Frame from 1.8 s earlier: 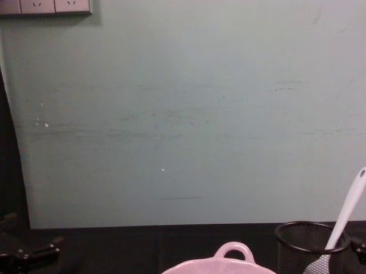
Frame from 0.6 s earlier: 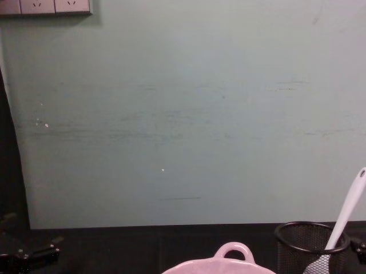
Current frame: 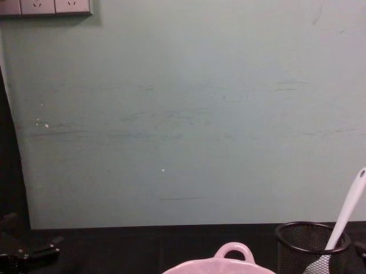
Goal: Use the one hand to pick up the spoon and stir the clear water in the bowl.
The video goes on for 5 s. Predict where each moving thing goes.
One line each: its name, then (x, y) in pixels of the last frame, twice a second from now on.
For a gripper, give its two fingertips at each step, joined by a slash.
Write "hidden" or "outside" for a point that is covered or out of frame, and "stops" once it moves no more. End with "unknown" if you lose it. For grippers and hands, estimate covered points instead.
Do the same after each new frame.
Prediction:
white silicone spatula: (335, 236) (335, 236) (335, 236) (335, 236) (335, 236) (335, 236) (335, 236) (332, 235) (335, 228) (339, 209) (330, 160)
right gripper: (356, 244)/(365, 221) outside outside (350, 187)/(365, 211) (337, 181)/(364, 206) (332, 180)/(360, 205) (336, 183)/(358, 202) (342, 188)/(354, 196) (349, 181)/(355, 184) (351, 157)/(358, 159) (335, 108)/(343, 109)

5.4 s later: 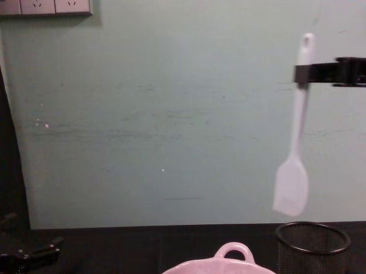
white silicone spatula: (297, 128) (264, 163) (231, 198) (211, 221) (213, 225) (217, 226) (217, 229) (195, 234) (201, 221) (237, 219) (248, 233)
right gripper: (296, 74)/(304, 75) (261, 113)/(270, 112) (226, 151)/(236, 148) (205, 176)/(216, 172) (206, 180)/(217, 176) (210, 181)/(222, 176) (210, 184)/(221, 178) (188, 190)/(201, 184) (195, 179)/(206, 175) (231, 179)/(242, 175) (244, 191)/(255, 186)

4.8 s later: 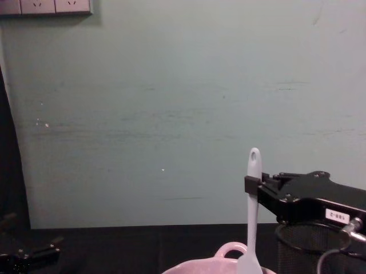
white silicone spatula: (252, 225) (235, 241) (193, 243) (201, 228) (244, 227) (233, 243) (188, 240) (207, 225) (238, 221) (250, 234) (217, 254)
right gripper: (247, 184)/(259, 180) (230, 198)/(242, 192) (189, 200)/(201, 194) (192, 187)/(202, 183) (236, 186)/(247, 182) (226, 197)/(238, 192) (182, 194)/(195, 188) (199, 183)/(210, 178) (230, 183)/(242, 179) (246, 193)/(258, 189) (212, 210)/(226, 204)

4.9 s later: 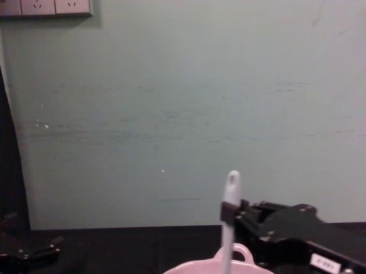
white silicone spatula: (226, 255) (177, 247) (215, 235) (237, 235) (236, 244) (198, 251) (194, 240) (217, 231) (243, 232) (262, 239) (261, 250)
right gripper: (224, 212)/(237, 205) (168, 202)/(181, 196) (203, 191)/(215, 187) (226, 191)/(238, 186) (228, 200)/(241, 194) (182, 207)/(195, 201) (174, 197)/(186, 192) (197, 190)/(209, 185) (225, 190)/(237, 185) (253, 192)/(266, 187) (256, 203)/(270, 198)

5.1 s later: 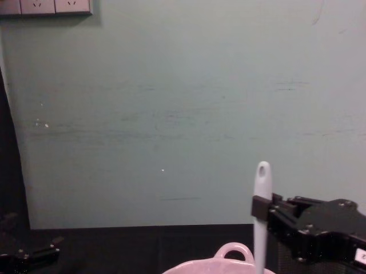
white silicone spatula: (260, 253) (201, 252) (219, 240) (237, 227) (241, 241) (200, 251) (195, 240) (222, 234) (236, 230) (250, 199) (276, 152)
right gripper: (255, 206)/(269, 200) (198, 204)/(212, 198) (214, 195)/(227, 190) (231, 186)/(243, 181) (234, 197)/(247, 192) (193, 206)/(207, 200) (186, 197)/(198, 192) (213, 194)/(225, 189) (231, 187)/(244, 183) (251, 151)/(264, 149) (282, 100)/(295, 100)

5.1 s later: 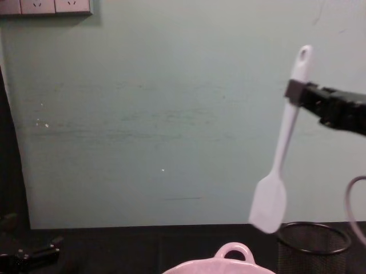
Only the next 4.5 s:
white silicone spatula: (281, 143) (325, 155) (324, 174) (320, 202) (323, 222) (325, 230) (327, 232) (328, 234) (331, 236) (334, 238)
right gripper: (289, 90)/(301, 90) (334, 103)/(345, 105) (334, 125)/(345, 127) (330, 154)/(340, 155) (332, 176)/(342, 177) (333, 184)/(344, 187) (328, 183)/(348, 191) (324, 182)/(352, 195) (320, 180)/(357, 198) (321, 183)/(362, 204)

